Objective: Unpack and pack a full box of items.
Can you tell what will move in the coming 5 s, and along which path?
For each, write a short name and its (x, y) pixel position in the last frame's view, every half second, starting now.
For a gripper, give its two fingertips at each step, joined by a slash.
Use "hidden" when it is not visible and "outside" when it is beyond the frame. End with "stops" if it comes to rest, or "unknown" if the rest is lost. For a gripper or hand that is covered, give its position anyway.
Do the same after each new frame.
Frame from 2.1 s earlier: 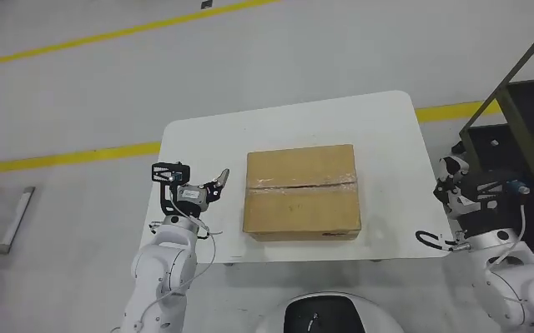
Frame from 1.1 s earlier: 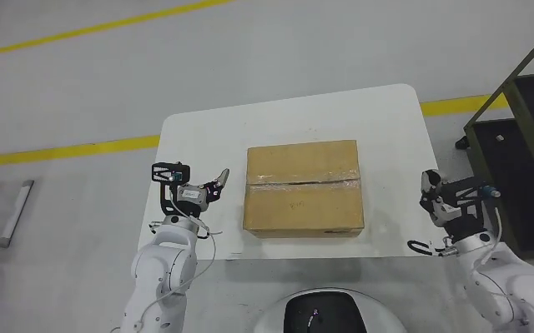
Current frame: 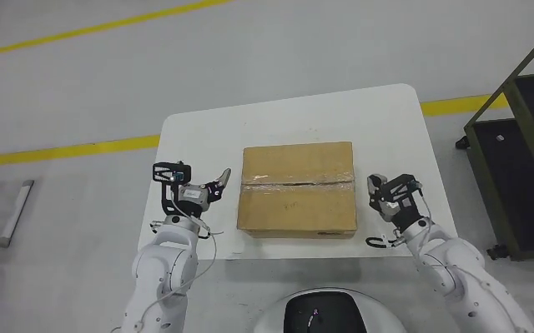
clear packing tape strip: (297, 183) (297, 183) (297, 183) (297, 183) (297, 183) (297, 183) (291, 182) (276, 181) (252, 177) (214, 169) (200, 177)
robot's left gripper: (180, 165)/(233, 172) (236, 150)/(290, 175) (254, 149)/(307, 181) (311, 154)/(356, 194) (320, 160)/(361, 203) (321, 164)/(356, 202) (330, 171)/(343, 185) (323, 167)/(323, 167) (255, 156)/(256, 157) (179, 160)/(179, 161) (152, 175)/(156, 175)
robot's right gripper: (367, 178)/(368, 177) (412, 175)/(412, 175) (416, 177)/(417, 177) (420, 174)/(421, 174) (420, 176)/(420, 176) (421, 177)/(422, 177) (419, 176)/(420, 176) (405, 164)/(406, 164) (350, 174)/(351, 174) (342, 177)/(342, 176) (344, 177)/(344, 176)

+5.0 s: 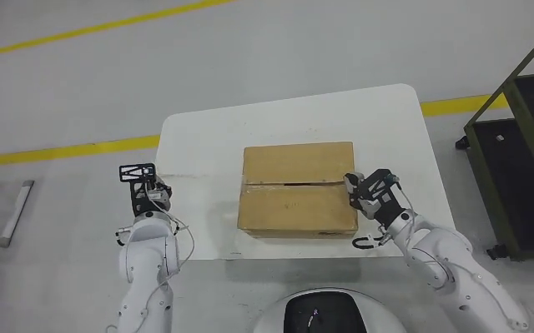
brown cardboard box: (299, 191) (299, 191) (299, 191) (299, 191) (299, 191) (300, 187) (298, 179) stops
clear packing tape strip: (200, 177) (215, 177) (236, 175) stops
robot's left gripper: (152, 175)/(156, 175) (110, 187)/(165, 179) (148, 173)/(205, 174) (274, 153)/(319, 188) (285, 152)/(316, 193) (286, 145)/(309, 182) (299, 163)/(300, 165) (288, 142)/(305, 184) (282, 133)/(301, 177) (284, 132)/(299, 178) (281, 127)/(296, 172)
robot's right gripper: (344, 177)/(344, 176) (346, 175)/(346, 175) (354, 166)/(354, 165) (401, 158)/(402, 158) (415, 163)/(416, 163) (412, 163)/(413, 163) (413, 162)/(413, 162) (412, 162)/(413, 162) (413, 164)/(414, 164) (414, 165)/(414, 164) (417, 165)/(418, 165)

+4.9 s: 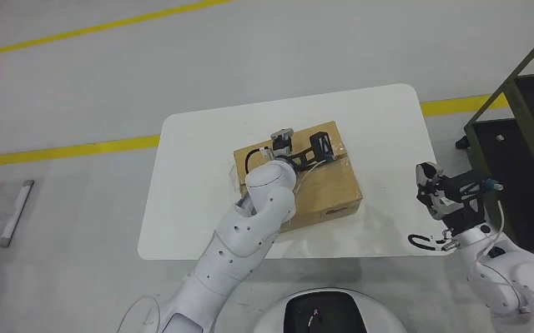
brown cardboard box: (298, 179) (297, 174) (300, 178) (309, 203) (309, 199) (309, 195) stops
clear packing tape strip: (234, 176) (234, 176) (234, 174) (236, 191) (235, 190) (234, 189) (233, 187) hidden hidden hidden hidden
robot's left gripper: (282, 127)/(297, 172) (286, 133)/(295, 159) (295, 147)/(295, 148) (306, 165)/(306, 166) (293, 107)/(307, 153) (299, 94)/(310, 141) (297, 95)/(318, 141) (253, 136)/(300, 170) (242, 155)/(294, 181) stops
robot's right gripper: (417, 165)/(418, 164) (416, 166)/(417, 166) (415, 167)/(415, 167) (421, 164)/(421, 164) (420, 164)/(420, 164) (424, 164)/(424, 164) (423, 164)/(423, 164) (395, 189)/(395, 189) (393, 189)/(393, 189) (361, 196)/(370, 178) (355, 203)/(363, 185)

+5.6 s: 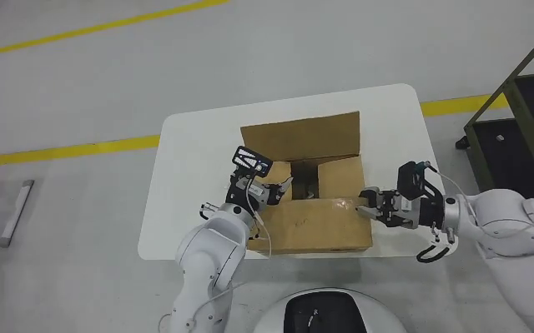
robot's left gripper: (242, 155)/(294, 181) (242, 155)/(294, 181) (240, 154)/(293, 180) (257, 157)/(304, 193) (271, 169)/(311, 216) (265, 173)/(308, 220) (253, 165)/(302, 207) (253, 165)/(302, 207) (253, 165)/(302, 207) (262, 173)/(305, 210) (257, 171)/(293, 207)
robot's right gripper: (355, 211)/(359, 197) (354, 227)/(355, 213) (354, 212)/(354, 212) (352, 220)/(354, 212) (381, 202)/(384, 186) (348, 235)/(348, 234) (342, 249)/(342, 248) (385, 194)/(385, 194) (361, 214)/(361, 214) (375, 207)/(375, 207) (373, 190)/(373, 190)

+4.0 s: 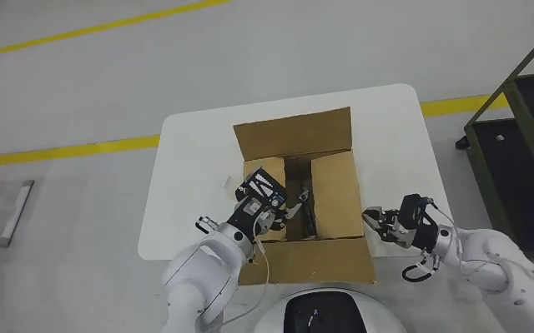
robot's left gripper: (253, 165)/(302, 207) (262, 173)/(305, 210) (257, 171)/(293, 207) (245, 166)/(281, 202) (215, 148)/(255, 185) (166, 141)/(205, 178) (171, 153)/(206, 188) (174, 147)/(214, 182) (248, 147)/(293, 197) (293, 177)/(335, 232) (303, 191)/(347, 223)
robot's right gripper: (361, 214)/(361, 214) (375, 207)/(375, 207) (373, 190)/(373, 190) (340, 198)/(340, 197) (334, 198)/(334, 198) (334, 194)/(334, 193) (333, 193)/(333, 193) (332, 184)/(333, 184) (389, 173)/(389, 173) (390, 191)/(391, 191) (371, 199)/(371, 199)

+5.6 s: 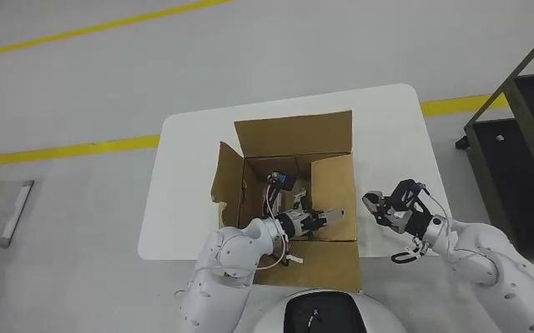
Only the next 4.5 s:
robot's left gripper: (307, 204)/(344, 214) (295, 199)/(329, 199) (314, 209)/(342, 205) (343, 204)/(370, 208) (382, 223)/(420, 242) (381, 226)/(420, 247) (353, 202)/(392, 219) (335, 199)/(368, 205) (309, 184)/(344, 183) (258, 182)/(305, 187)
robot's right gripper: (362, 198)/(362, 198) (357, 201)/(357, 200) (352, 205)/(352, 204) (387, 180)/(395, 174) (423, 179)/(446, 164) (392, 179)/(402, 173) (389, 178)/(389, 178) (389, 177)/(390, 177) (412, 176)/(441, 148) (384, 174)/(394, 160)

